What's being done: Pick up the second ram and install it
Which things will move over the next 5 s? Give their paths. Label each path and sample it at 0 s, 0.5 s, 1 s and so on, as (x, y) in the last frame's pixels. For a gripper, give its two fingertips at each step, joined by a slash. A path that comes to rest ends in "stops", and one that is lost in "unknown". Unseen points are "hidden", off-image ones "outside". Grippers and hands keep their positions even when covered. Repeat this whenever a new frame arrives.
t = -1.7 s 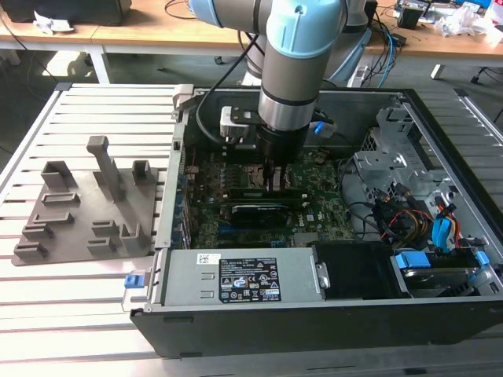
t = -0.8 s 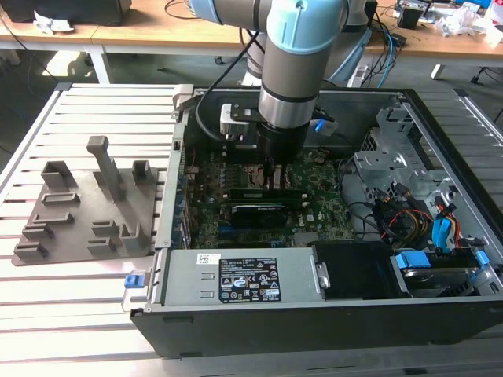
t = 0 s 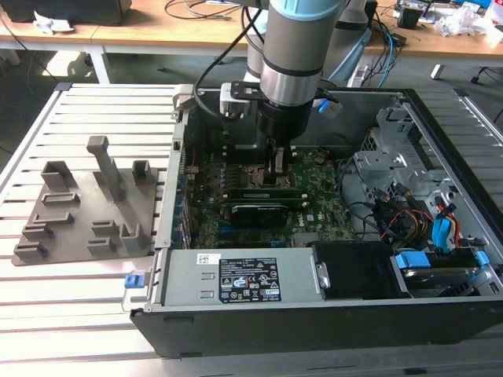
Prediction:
gripper: (268, 187)/(268, 188) (268, 187)/(268, 187) (272, 187)/(272, 187) (295, 188)/(295, 188) (295, 194)/(295, 194) (287, 192)/(287, 192) (266, 193)/(266, 193) (250, 194)/(250, 194) (246, 196)/(246, 196) (246, 196)/(246, 196) (255, 194)/(255, 194)

